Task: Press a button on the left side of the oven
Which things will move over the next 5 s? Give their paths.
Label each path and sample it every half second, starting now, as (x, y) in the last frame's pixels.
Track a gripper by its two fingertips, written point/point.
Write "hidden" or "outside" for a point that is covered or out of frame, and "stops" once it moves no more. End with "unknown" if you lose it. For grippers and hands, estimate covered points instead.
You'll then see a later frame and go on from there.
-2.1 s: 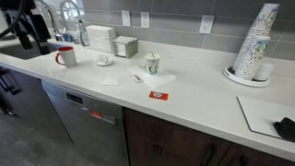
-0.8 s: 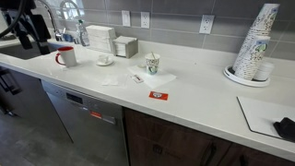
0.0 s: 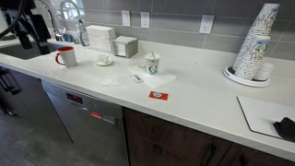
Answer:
gripper: (46, 54)/(29, 49) (46, 54)/(29, 49) (46, 54)/(29, 49) (45, 54)/(28, 49) (43, 54)/(26, 50) (40, 59)/(24, 55) (39, 62)/(23, 57) (44, 78)/(29, 71) (46, 84)/(29, 78) (50, 83)/(32, 79) (47, 89)/(35, 86)

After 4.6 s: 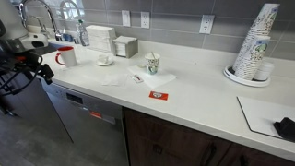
gripper: (50, 83)/(32, 79) (47, 90)/(36, 88) (46, 93)/(46, 93) (52, 97)/(52, 97) (58, 99)/(58, 99) (58, 96)/(58, 96) (59, 94)/(59, 94) (62, 95)/(62, 94) (62, 95)/(62, 95) (62, 95)/(62, 95) (58, 96)/(58, 96)

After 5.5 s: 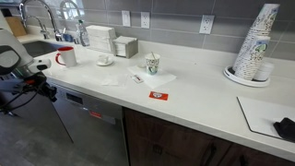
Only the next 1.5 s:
gripper: (55, 101)/(54, 101) (68, 99)/(61, 96) (72, 89)/(61, 82) (48, 77)/(44, 68)

